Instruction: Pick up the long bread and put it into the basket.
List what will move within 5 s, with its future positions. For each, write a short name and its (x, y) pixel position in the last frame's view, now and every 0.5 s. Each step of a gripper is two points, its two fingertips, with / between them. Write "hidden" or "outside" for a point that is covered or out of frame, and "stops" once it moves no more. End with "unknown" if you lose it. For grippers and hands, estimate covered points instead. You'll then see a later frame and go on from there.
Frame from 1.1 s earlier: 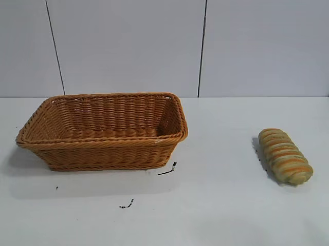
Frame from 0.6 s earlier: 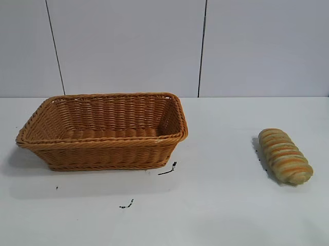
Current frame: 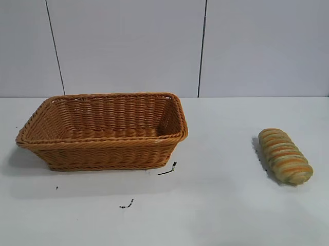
long striped bread: (285, 156) (285, 156) (285, 156) (285, 156) (285, 156) (285, 157) (286, 158) (292, 135) (298, 89) (252, 85) (190, 98)
black robot gripper: outside outside (279, 109)/(328, 106) (271, 131)/(318, 127) (260, 159)/(305, 155) (263, 160)/(302, 154) (267, 160)/(298, 153) (277, 138)/(301, 132) (284, 93)/(307, 86) (242, 91)/(259, 84) (184, 105)/(195, 98)

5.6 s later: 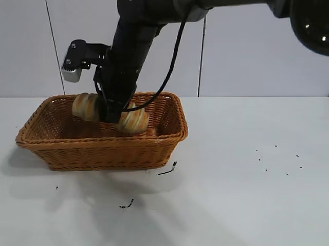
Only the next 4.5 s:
long striped bread: (111, 114) (106, 129) (103, 137) stops
black robot gripper: (111, 123)/(113, 115) (106, 131)/(113, 122) (98, 99)/(122, 85) (139, 68)/(174, 56) (211, 58)/(251, 53) (235, 43)/(278, 40) (259, 27)/(305, 26) (295, 6)/(328, 4) outside outside

